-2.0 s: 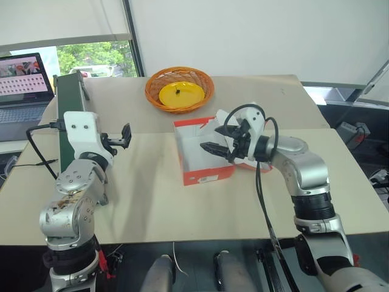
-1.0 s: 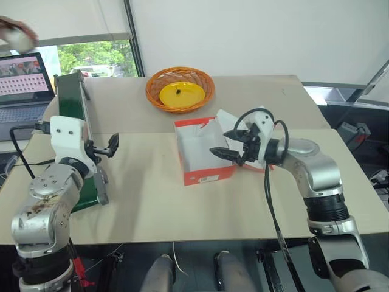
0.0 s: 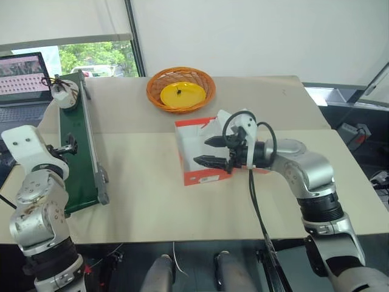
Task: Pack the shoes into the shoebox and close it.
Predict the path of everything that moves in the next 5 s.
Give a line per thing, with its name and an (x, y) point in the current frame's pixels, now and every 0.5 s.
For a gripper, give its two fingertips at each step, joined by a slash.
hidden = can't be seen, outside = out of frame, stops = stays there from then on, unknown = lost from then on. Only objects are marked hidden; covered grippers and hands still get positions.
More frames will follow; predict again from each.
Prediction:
white shoe with brown laces: (66, 95) (67, 112) (67, 131) (69, 137) (119, 123) (176, 109) (201, 103) (206, 109) (217, 127) (220, 145) (220, 144)
left gripper: (43, 141)/(70, 134) (50, 145)/(77, 139) (53, 134)/(77, 129) (57, 127)/(66, 128) (106, 122)/(115, 124) (163, 119)/(175, 122) (188, 119)/(200, 121) (167, 115)/(184, 118) (130, 111)/(153, 115) (139, 118)/(162, 121) (139, 116)/(162, 119)
right gripper: (204, 142)/(193, 159) (191, 141)/(181, 159) (191, 139)/(180, 157) (195, 137)/(183, 155) (201, 120)/(192, 127) (207, 100)/(203, 93) (213, 93)/(211, 82) (219, 99)/(217, 93) (224, 115)/(221, 112) (222, 133)/(219, 134) (222, 124)/(215, 131)

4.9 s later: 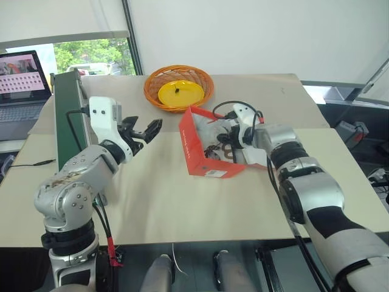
white shoe with brown laces: (222, 144) (215, 147) stops
white shoe with brown laces: hidden hidden hidden (20, 49) (52, 73) (58, 91) (63, 109) (65, 129) (74, 142) (118, 117) (162, 92)
red shoebox with hinged lid: (224, 143) (218, 148) stops
left gripper: (138, 116)/(162, 119) (142, 115)/(165, 119) (97, 125)/(122, 124) (40, 137)/(68, 130) (47, 142)/(75, 136) (46, 142)/(73, 137) (45, 143)/(72, 137) (45, 133)/(66, 131) (62, 124)/(73, 125) (105, 99)/(113, 100) (149, 73)/(154, 75)
right gripper: (222, 131)/(217, 137) (224, 96)/(208, 104) (206, 107)/(191, 120) (182, 128)/(173, 149) (175, 133)/(165, 157) (172, 132)/(162, 157) (169, 130)/(159, 157) (175, 134)/(166, 160) (183, 134)/(173, 156) (193, 118)/(181, 129) (204, 102)/(190, 102)

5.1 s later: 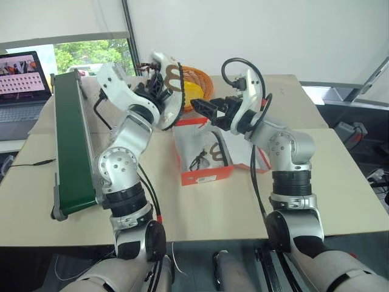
white shoe with brown laces: (213, 148) (213, 148) (213, 148) (213, 148) (213, 148) (213, 148) (213, 148) (214, 151) (214, 156) stops
white shoe with brown laces: (167, 91) (181, 83) (191, 81) (197, 74) (197, 92) (198, 116) (195, 134) (194, 146) (195, 152) (196, 154) (198, 155)
left gripper: (154, 71)/(159, 73) (167, 62)/(172, 64) (177, 61)/(183, 63) (183, 55)/(188, 57) (160, 73)/(171, 70) (132, 96)/(149, 87) (121, 100)/(141, 91) (122, 107)/(142, 98) (126, 115)/(145, 106) (130, 114)/(149, 106) (136, 110)/(155, 103)
right gripper: (204, 102)/(190, 102) (201, 93)/(198, 85) (196, 89)/(191, 78) (198, 96)/(194, 89) (201, 110)/(198, 105) (206, 129)/(202, 126) (203, 142)/(199, 141) (201, 151)/(198, 151) (201, 150)/(195, 160) (205, 142)/(197, 159) (219, 139)/(214, 141)

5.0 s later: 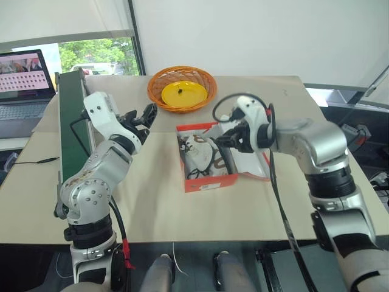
white shoe with brown laces: (216, 156) (214, 156) (214, 156) (214, 156) (214, 156) (209, 156) (208, 156) hidden hidden hidden hidden
white shoe with brown laces: (198, 155) (196, 154) (195, 156) (195, 156) (195, 156) (191, 156) (189, 156) hidden hidden hidden hidden
red shoebox with hinged lid: (219, 155) (219, 155) (219, 155) (219, 155) (219, 155) (215, 155) (214, 144) (198, 151) (197, 155) (198, 155) (200, 155)
left gripper: (136, 110)/(155, 103) (140, 108)/(161, 105) (140, 110)/(161, 109) (155, 115)/(173, 120) (177, 136)/(188, 155) (178, 138)/(187, 159) (180, 149)/(188, 173) (176, 150)/(185, 173) (168, 147)/(181, 166) (172, 143)/(185, 163) (173, 141)/(186, 160)
right gripper: (219, 139)/(214, 141) (211, 150)/(208, 153) (206, 154)/(203, 157) (226, 145)/(222, 146) (257, 207)/(253, 208) (245, 179)/(242, 180) (243, 159)/(240, 161) (218, 153)/(215, 154) (193, 155)/(190, 157) (204, 155)/(199, 165) (224, 155)/(216, 178)

